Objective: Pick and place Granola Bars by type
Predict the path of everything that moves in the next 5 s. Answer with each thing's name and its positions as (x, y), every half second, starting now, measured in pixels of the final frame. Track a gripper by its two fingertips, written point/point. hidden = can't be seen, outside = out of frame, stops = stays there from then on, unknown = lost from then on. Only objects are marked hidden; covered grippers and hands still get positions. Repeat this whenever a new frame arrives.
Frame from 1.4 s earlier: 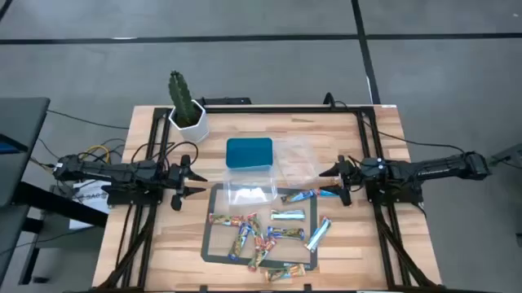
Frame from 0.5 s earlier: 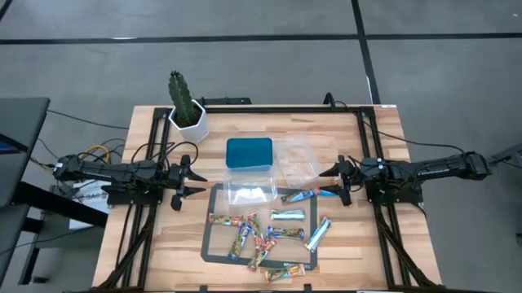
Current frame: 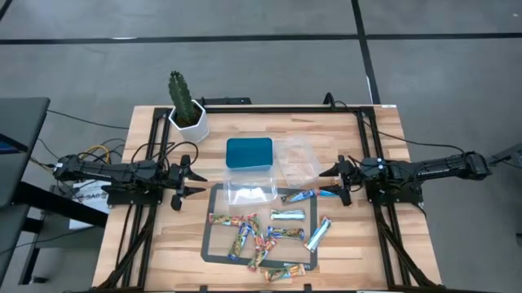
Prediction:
red granola bar: (226, 220) (226, 220) (226, 220) (226, 220) (226, 220) (226, 220) (226, 220) (226, 220) (226, 220) (227, 221) (234, 204)
robot's left gripper: (208, 182)/(206, 189) (208, 179)/(207, 187) (208, 183)/(206, 190) (206, 168)/(207, 175) (222, 190)/(220, 198) (223, 211)/(221, 219) (222, 213)/(220, 223) (226, 215)/(223, 226) (225, 218)/(224, 223) (225, 221)/(224, 225) (235, 212)/(234, 215)

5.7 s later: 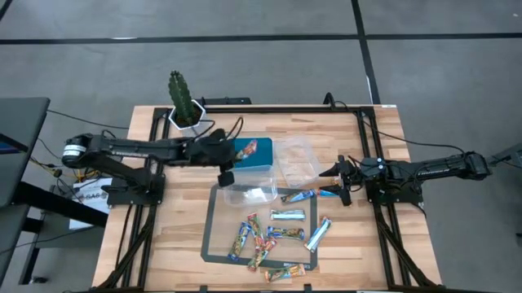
robot's left gripper: (243, 155)/(243, 158) (241, 150)/(242, 153) (241, 149)/(242, 152) (242, 148)/(243, 155) (247, 174)/(245, 182) (229, 214)/(224, 222) (230, 216)/(225, 223) (251, 227)/(244, 232) (263, 235)/(256, 238) (263, 236)/(257, 239) (262, 239)/(255, 242)

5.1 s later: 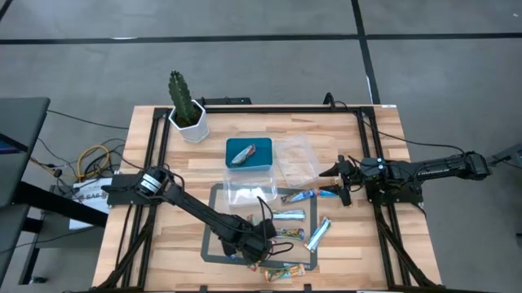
red granola bar: (256, 231) (256, 231) (257, 232) hidden hidden hidden hidden hidden hidden (251, 160) (252, 162)
robot's left gripper: (260, 237)/(253, 240) (260, 239)/(254, 242) (258, 241)/(257, 242) (260, 236)/(258, 237) (260, 230)/(260, 230) (259, 228)/(259, 228) (260, 212)/(260, 212) (253, 166)/(253, 166) (250, 140)/(250, 140) (253, 150)/(253, 150) (254, 148)/(254, 152)

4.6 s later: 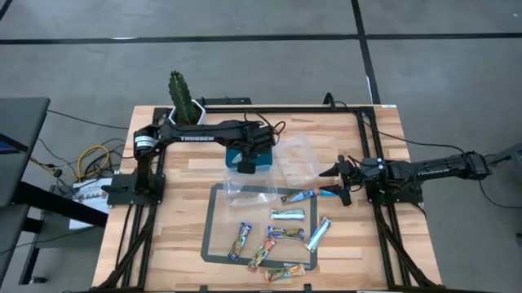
robot's left gripper: (254, 150)/(254, 150) (254, 148)/(254, 153) (255, 165)/(254, 171) (253, 214)/(253, 220) (245, 246)/(246, 253) (254, 239)/(257, 244) (261, 241)/(264, 247) (260, 249)/(265, 258) (259, 252)/(265, 262) (260, 252)/(263, 257) (263, 255)/(265, 258)

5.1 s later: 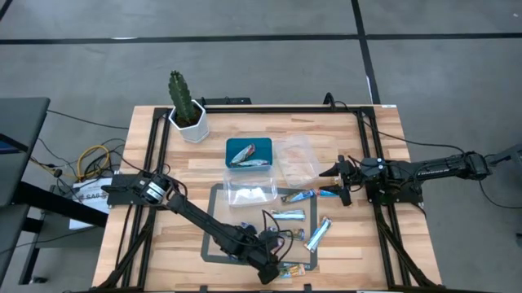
red granola bar: (268, 251) (282, 240) (285, 233) hidden hidden hidden hidden hidden (255, 155) stops
robot's left gripper: (268, 256)/(269, 259) (281, 241)/(282, 244) (283, 232)/(285, 236) (265, 181)/(267, 185) (239, 135)/(241, 138) (240, 136)/(241, 139) (246, 147)/(246, 150) (247, 146)/(247, 152) (247, 147)/(247, 156) (241, 177)/(243, 186) (230, 220)/(234, 229)

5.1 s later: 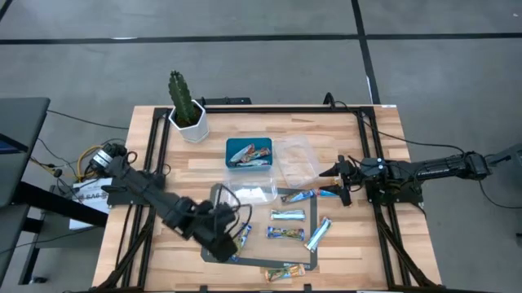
dark blue granola bar: (240, 241) (240, 241) (240, 241) hidden (240, 241) hidden hidden hidden (245, 213) (244, 200) (245, 184)
robot's left gripper: (228, 229)/(232, 237) (224, 233)/(230, 240) (236, 236)/(242, 242) (236, 241)/(243, 247) (235, 239)/(241, 245) (237, 240)/(243, 246) (240, 243)/(241, 243) (245, 239)/(246, 240) (248, 212)/(249, 213) (245, 196)/(246, 197) (245, 183)/(245, 185)

